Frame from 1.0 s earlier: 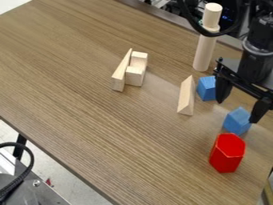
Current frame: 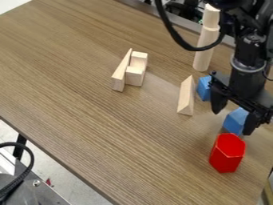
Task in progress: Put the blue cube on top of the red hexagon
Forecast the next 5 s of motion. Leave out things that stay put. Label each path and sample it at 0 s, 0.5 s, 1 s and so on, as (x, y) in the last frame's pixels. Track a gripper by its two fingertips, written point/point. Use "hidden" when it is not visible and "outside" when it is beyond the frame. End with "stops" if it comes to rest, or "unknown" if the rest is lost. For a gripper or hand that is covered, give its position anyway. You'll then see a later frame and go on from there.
blue cube: (237, 122) (237, 122) (237, 121) (238, 121) (248, 122) (250, 131) (245, 126) (230, 137) (227, 138) (233, 135) (229, 136)
red hexagonal block: (227, 153) (227, 153) (227, 153) (227, 153) (227, 153) (223, 158) stops
black robot gripper: (216, 113)/(246, 134) (219, 111)/(246, 133) (224, 113)/(245, 133) (227, 116)/(247, 133) (237, 116)/(259, 134) (238, 125)/(262, 144) (232, 120)/(259, 140) (217, 131)/(244, 150) (214, 132)/(240, 151) (220, 130)/(246, 148) (217, 131)/(242, 149)

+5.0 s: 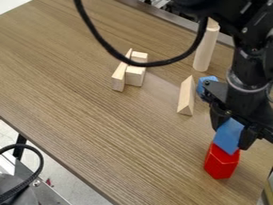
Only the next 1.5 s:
blue cube: (229, 136) (230, 139) (226, 145) (225, 148)
black robot gripper: (217, 131)/(242, 149) (217, 134)/(244, 152) (213, 139)/(240, 158) (208, 136)/(242, 161)

